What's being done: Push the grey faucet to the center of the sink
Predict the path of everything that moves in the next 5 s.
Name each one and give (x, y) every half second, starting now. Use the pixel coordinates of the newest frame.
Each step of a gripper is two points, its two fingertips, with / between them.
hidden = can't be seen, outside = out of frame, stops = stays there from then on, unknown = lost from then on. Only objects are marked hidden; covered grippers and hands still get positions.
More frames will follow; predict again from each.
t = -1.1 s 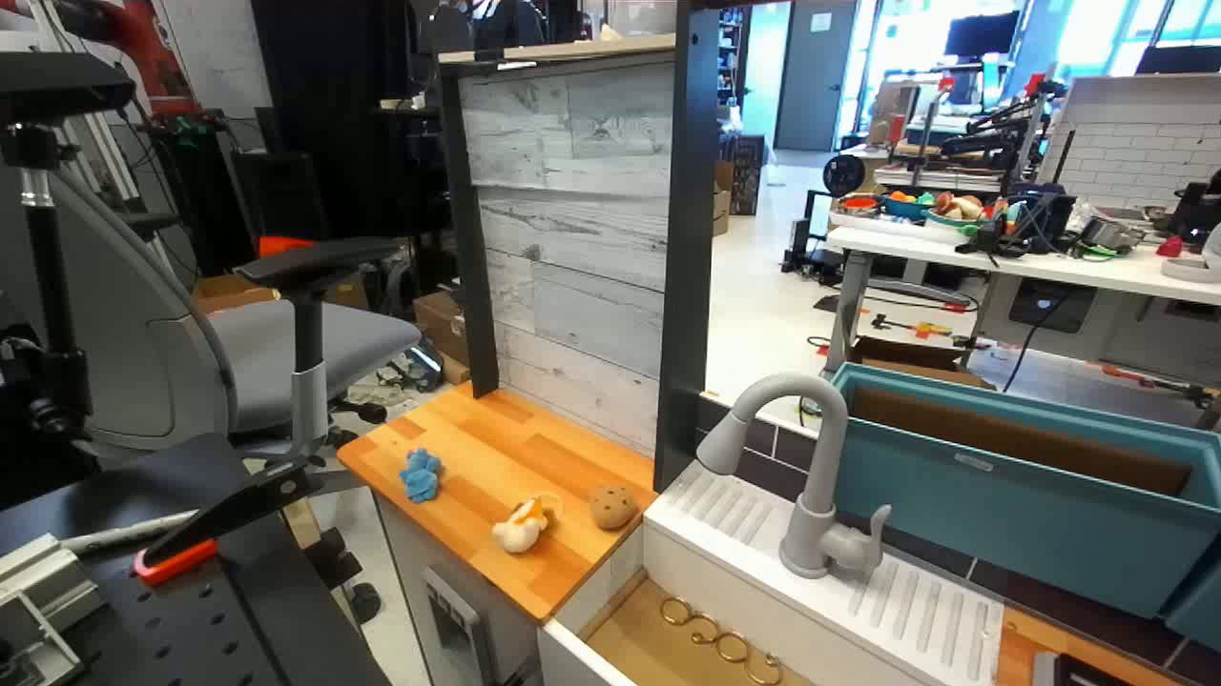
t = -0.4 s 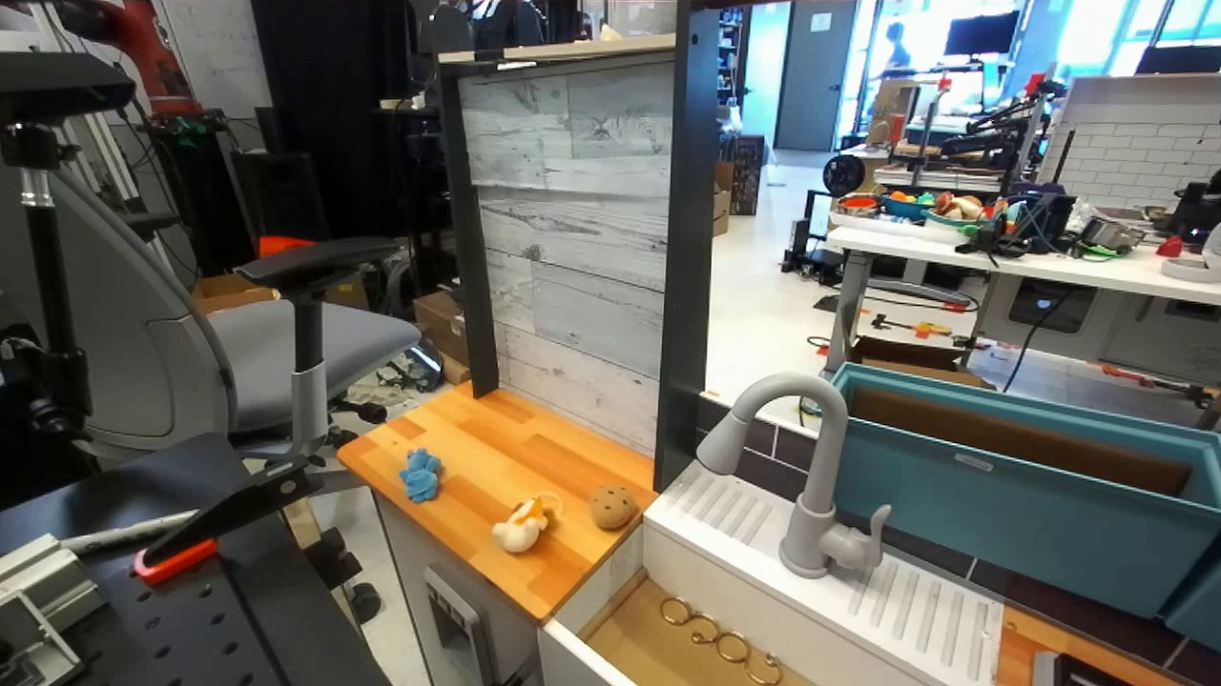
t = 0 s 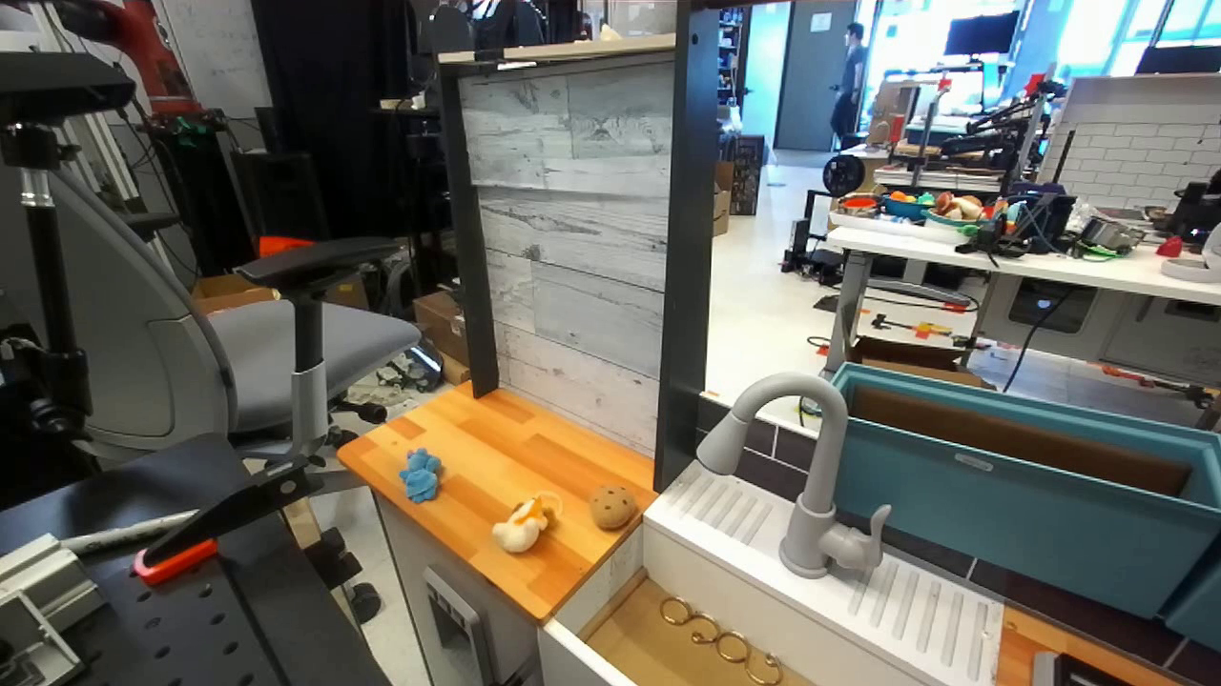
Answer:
gripper: outside outside outside/(297, 48) (535, 187)/(480, 180) (635, 304)/(572, 286) (680, 393)/(623, 364) (719, 418)/(664, 395) (744, 436)/(688, 415) (747, 439)/(690, 420) (772, 441)/(715, 421) (778, 445)/(721, 424)

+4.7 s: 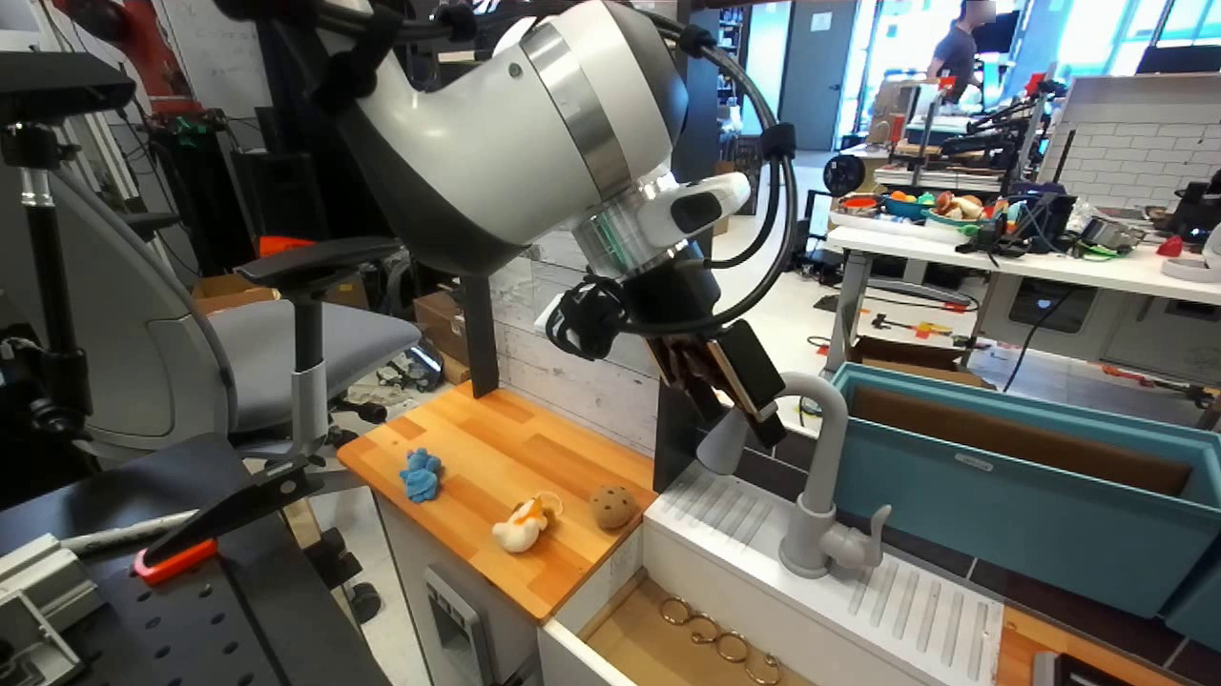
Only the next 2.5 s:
gripper: (773, 442)/(717, 421) (783, 448)/(724, 427) (776, 481)/(718, 457) (816, 503)/(751, 475) (849, 509)/(780, 473) (848, 504)/(783, 465)

